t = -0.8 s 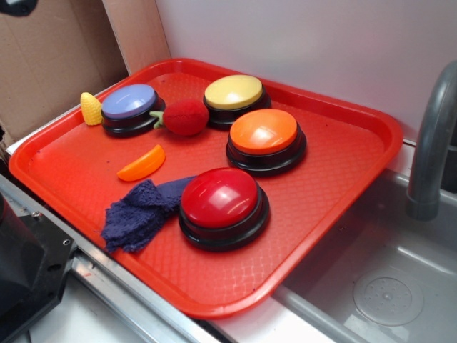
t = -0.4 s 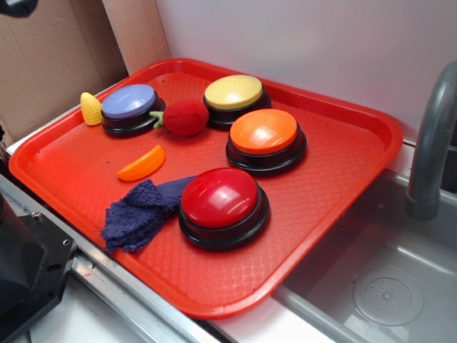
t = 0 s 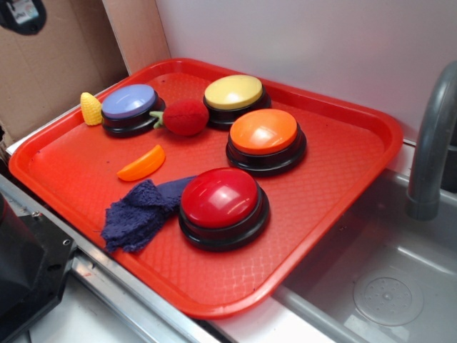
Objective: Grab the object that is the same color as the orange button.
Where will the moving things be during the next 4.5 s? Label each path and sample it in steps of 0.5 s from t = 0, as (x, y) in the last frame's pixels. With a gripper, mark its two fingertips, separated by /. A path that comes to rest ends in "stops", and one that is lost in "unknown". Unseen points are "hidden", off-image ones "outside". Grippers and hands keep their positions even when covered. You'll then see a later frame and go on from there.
orange plastic fruit wedge: (143, 165) (143, 165) (143, 165) (143, 165) (143, 165) (143, 165) (143, 165) (141, 166) (133, 158) (119, 123)
robot's right gripper: (12, 20)/(38, 29) (42, 53)/(79, 65) (66, 87)/(104, 98) (100, 120)/(137, 130) (122, 144)/(158, 155) (126, 160)/(162, 171) (133, 166)/(169, 179) (141, 168)/(162, 176) (136, 166)/(157, 172) (118, 124)/(140, 128)

